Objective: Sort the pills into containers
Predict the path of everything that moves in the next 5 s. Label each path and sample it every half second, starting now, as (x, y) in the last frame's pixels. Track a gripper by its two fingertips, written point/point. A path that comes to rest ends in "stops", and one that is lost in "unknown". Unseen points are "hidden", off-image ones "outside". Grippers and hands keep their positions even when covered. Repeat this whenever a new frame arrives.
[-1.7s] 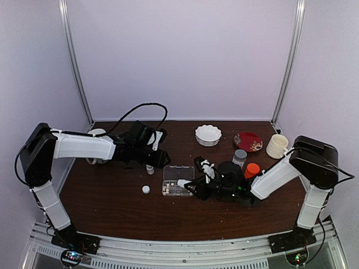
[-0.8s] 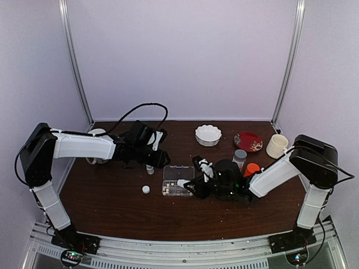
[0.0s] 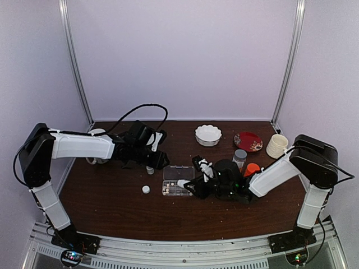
robot's left gripper: (160, 161)/(169, 163) (156, 160)/(164, 163) (152, 162)/(161, 165) (151, 163)/(160, 166) (151, 163)/(160, 165) (150, 163)/(159, 166) (150, 163)/(159, 166) (150, 164)/(159, 167) (145, 171)/(156, 175) (141, 176)/(155, 181) (140, 183)/(153, 189)

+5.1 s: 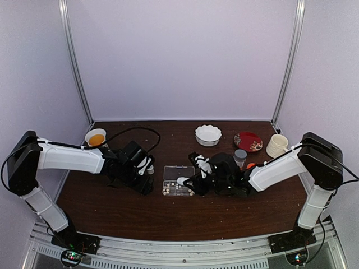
robot's right gripper: (185, 183)/(189, 180) (185, 182)/(189, 179) (184, 182)/(189, 179) (186, 186)/(191, 183) (185, 189)/(189, 185) stops

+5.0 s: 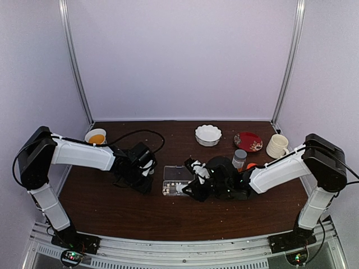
white pill bottle: (183, 188) (184, 188) (184, 188) (184, 188) (185, 188) (184, 188) (184, 188) (185, 189) (188, 189) (188, 184) (192, 169)
robot's right gripper: (183, 191)/(188, 187) (184, 191)/(189, 187) (185, 191)/(189, 187) (185, 191)/(190, 187) (185, 190)/(190, 186) (185, 190)/(189, 186) (184, 189)/(188, 185) (185, 190)/(189, 186) (188, 192)/(193, 188) (188, 188)/(192, 184) (193, 173)/(197, 169)

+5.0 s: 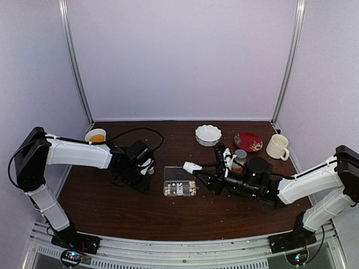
white pill bottle: (192, 168) (206, 143) (223, 114) (189, 124) (174, 127) (173, 125) (172, 123) (170, 126) (169, 132) (166, 136) (167, 137)
white bottle cap: hidden (151, 147) (155, 130) (158, 118) (159, 116) (159, 117) (159, 118) (158, 122) (157, 129) (154, 132) (155, 133)
robot's left gripper: (142, 186)/(148, 189) (147, 147)/(152, 149) (152, 128)/(154, 127) (157, 120)/(156, 117) (158, 119)/(157, 116) (158, 121)/(157, 118) (158, 121)/(157, 117) (156, 121)/(154, 118) (155, 132)/(155, 128) (154, 137)/(153, 133) (152, 129)/(151, 130)
robot's right gripper: (194, 172)/(198, 167) (209, 148)/(212, 142) (228, 119)/(228, 110) (192, 130)/(194, 120) (177, 134)/(179, 124) (180, 131)/(183, 121) (175, 130)/(178, 120) (170, 130)/(174, 119) (170, 142)/(174, 129) (167, 147)/(172, 133) (167, 140)/(171, 129)

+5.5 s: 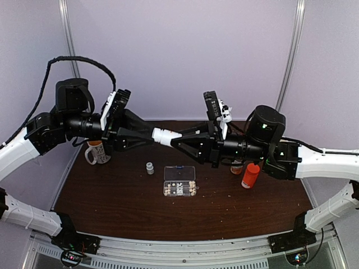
white pill bottle: (168, 138) (168, 141) (167, 142) (174, 141) (182, 141) (175, 137) (166, 136) (162, 140) (161, 140) stops
white bottle cap: (156, 134) (157, 138) (156, 140) (163, 139) (171, 139) (163, 135) (155, 134) (151, 138) (149, 139) stops
robot's left gripper: (155, 130)/(154, 140) (157, 134)/(154, 146) (155, 132)/(153, 144) (158, 120)/(155, 152) (142, 107)/(148, 133) (147, 129)/(149, 130) (150, 137)/(149, 133) (150, 136)/(149, 133) (151, 138)/(150, 135) (151, 141)/(151, 138) (149, 142)/(148, 139)
robot's right gripper: (171, 142)/(173, 136) (173, 147)/(172, 141) (172, 144)/(171, 140) (182, 138)/(181, 134) (186, 145)/(187, 136) (178, 144)/(181, 131) (169, 142)/(172, 129) (164, 147)/(167, 134) stops

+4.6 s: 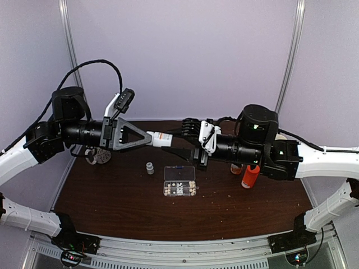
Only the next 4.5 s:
white pill bottle: (160, 140) (160, 142) (160, 141) (160, 140) (162, 141) (164, 141) (163, 140) (161, 142) (161, 142) (148, 142)
white bottle cap: (149, 138) (149, 141) (148, 140) (148, 138) (150, 139) (152, 140) (151, 139) (149, 140) (149, 141) (138, 142)
robot's left gripper: (151, 141)/(151, 139) (149, 142)/(148, 140) (148, 141)/(148, 140) (148, 136)/(147, 140) (154, 131)/(152, 140) (156, 135)/(151, 159) (153, 131)/(149, 155) (153, 130)/(150, 155) (154, 137)/(153, 147) (146, 134)/(149, 141)
robot's right gripper: (163, 146)/(165, 133) (162, 148)/(165, 135) (162, 148)/(165, 135) (161, 146)/(164, 135) (167, 143)/(169, 135) (167, 145)/(169, 136) (167, 143)/(168, 135) (164, 145)/(166, 137) (164, 146)/(165, 138) (173, 149)/(180, 134)

